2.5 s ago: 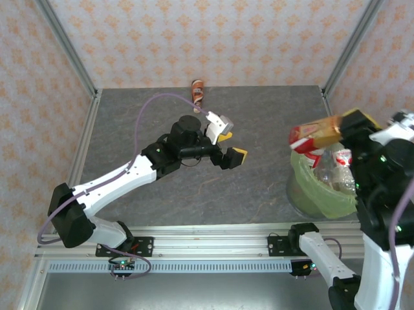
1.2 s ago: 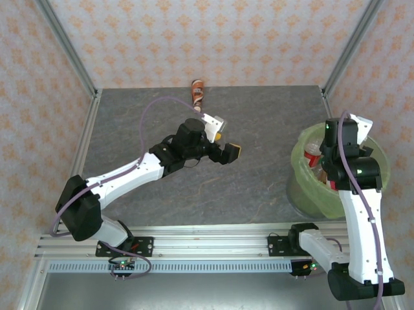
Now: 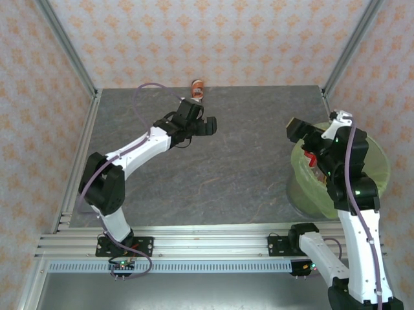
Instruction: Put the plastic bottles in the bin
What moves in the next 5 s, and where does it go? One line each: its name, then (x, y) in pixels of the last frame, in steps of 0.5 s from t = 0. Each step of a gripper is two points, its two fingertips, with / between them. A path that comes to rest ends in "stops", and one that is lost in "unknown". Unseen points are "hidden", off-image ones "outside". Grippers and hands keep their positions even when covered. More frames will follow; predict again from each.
brown coffee bottle: (197, 95) (197, 95) (197, 95) (197, 95) (196, 95) (195, 95) (197, 103) (205, 112) (216, 107) (223, 104) (228, 109)
robot's left gripper: (189, 124)/(211, 123) (182, 124)/(203, 121) (183, 117)/(203, 116) (187, 118)/(205, 117) (190, 108)/(200, 106) (192, 108)/(197, 107) (192, 118)/(198, 117) (198, 133)/(204, 133) (207, 127)/(213, 127) (211, 125)/(216, 126) (217, 132)/(219, 135)
robot's right gripper: (294, 120)/(319, 129) (255, 122)/(276, 124) (237, 127)/(259, 127) (242, 126)/(264, 127) (245, 125)/(268, 126) (247, 125)/(270, 127) (248, 124)/(271, 127) (254, 122)/(276, 125) (240, 120)/(261, 123) (231, 104)/(245, 113) (230, 96)/(243, 102)

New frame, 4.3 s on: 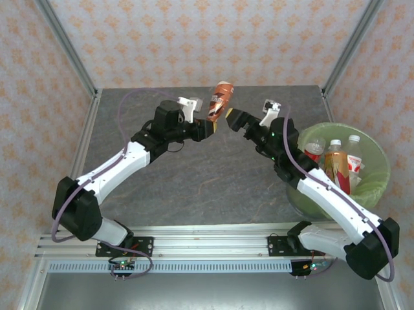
brown coffee bottle: (219, 103) (228, 105) (227, 114) (227, 115) (228, 115) (229, 112) (232, 112) (252, 116) (292, 123) (354, 137) (366, 152)
robot's left gripper: (210, 124)/(215, 125) (216, 128)/(219, 130) (215, 136)/(217, 140) (215, 137)/(217, 141) (215, 137)/(218, 141) (216, 134)/(219, 137) (217, 132)/(220, 135) (214, 129)/(224, 141) (195, 120)/(214, 125) (189, 121)/(209, 123) (191, 121)/(209, 121)
robot's right gripper: (230, 111)/(246, 117) (229, 100)/(242, 107) (223, 98)/(235, 102) (220, 98)/(226, 101) (221, 99)/(227, 101) (220, 102)/(229, 104) (223, 101)/(229, 102) (237, 105)/(245, 106) (280, 108)/(293, 110) (357, 127)/(374, 133) (365, 143)/(379, 149)

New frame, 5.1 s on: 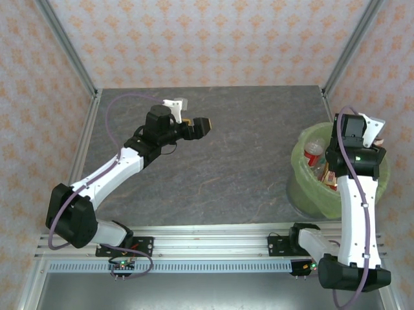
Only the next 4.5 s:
gold and red bottle: (335, 168) (337, 168) (338, 168) (338, 168) hidden (338, 168) (341, 167) (347, 168) stops
brown coffee bottle: (368, 155) hidden hidden hidden (368, 168) (368, 168) (370, 167) (377, 169) stops
green lined bin: (338, 171) (338, 171) (338, 171) (338, 171) (338, 171) (338, 171) (340, 171) (347, 170) stops
robot's left gripper: (190, 121)/(209, 121) (190, 122)/(209, 121) (193, 119)/(211, 118) (183, 116)/(202, 113) (157, 118)/(178, 111) (143, 125)/(164, 113) (115, 141)/(137, 129) (112, 138)/(135, 130) (115, 146)/(138, 141) (121, 149)/(144, 146)
robot's right gripper: (364, 148)/(378, 153) (365, 152)/(383, 159) (359, 148)/(389, 160) (338, 134)/(370, 148) (280, 118)/(304, 124) (238, 145)/(261, 142) (260, 143)/(284, 145) (274, 143)/(297, 146) (271, 148)/(294, 150) (271, 144)/(293, 145)

